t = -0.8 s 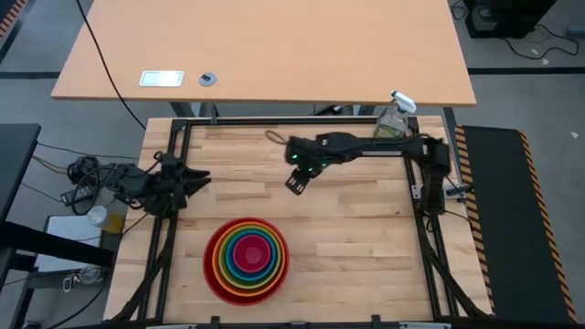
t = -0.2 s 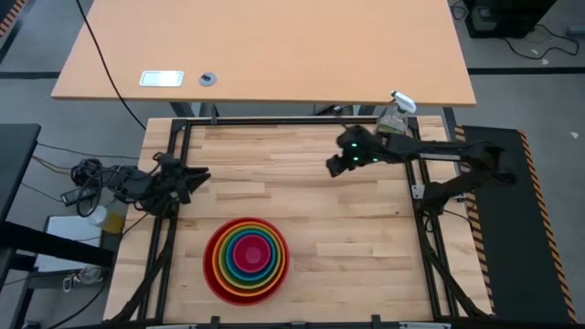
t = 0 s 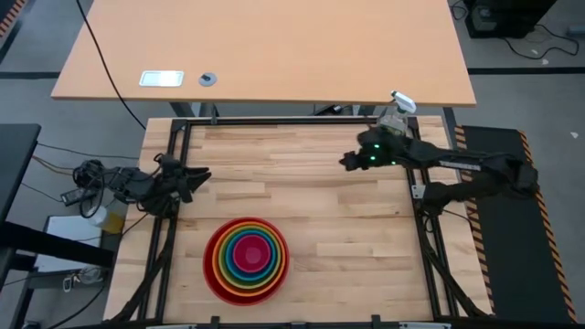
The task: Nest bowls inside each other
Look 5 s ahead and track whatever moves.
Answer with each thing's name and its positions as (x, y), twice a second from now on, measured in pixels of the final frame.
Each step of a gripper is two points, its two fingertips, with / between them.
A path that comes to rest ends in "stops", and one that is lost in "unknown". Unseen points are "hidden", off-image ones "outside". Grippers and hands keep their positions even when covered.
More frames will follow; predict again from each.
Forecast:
robot's left gripper: (208, 169)/(210, 173) (222, 180)/(222, 183) (222, 179)/(221, 182) (220, 175)/(219, 178) (220, 175)/(219, 178) (221, 176)/(220, 179) stops
robot's right gripper: (338, 162)/(342, 162) (350, 150)/(351, 150) (363, 145)/(363, 145) (377, 139)/(376, 139) (392, 131)/(392, 131) (393, 134)/(393, 134) (377, 145)/(377, 145) (371, 159)/(370, 158) (362, 179)/(361, 179) (348, 189)/(348, 189) (366, 180)/(366, 180)

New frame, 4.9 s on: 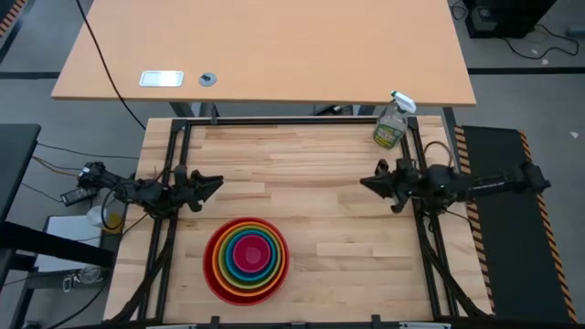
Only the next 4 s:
robot's right gripper: (360, 181)/(360, 181) (385, 177)/(385, 177) (386, 168)/(386, 168) (368, 188)/(368, 187) stops

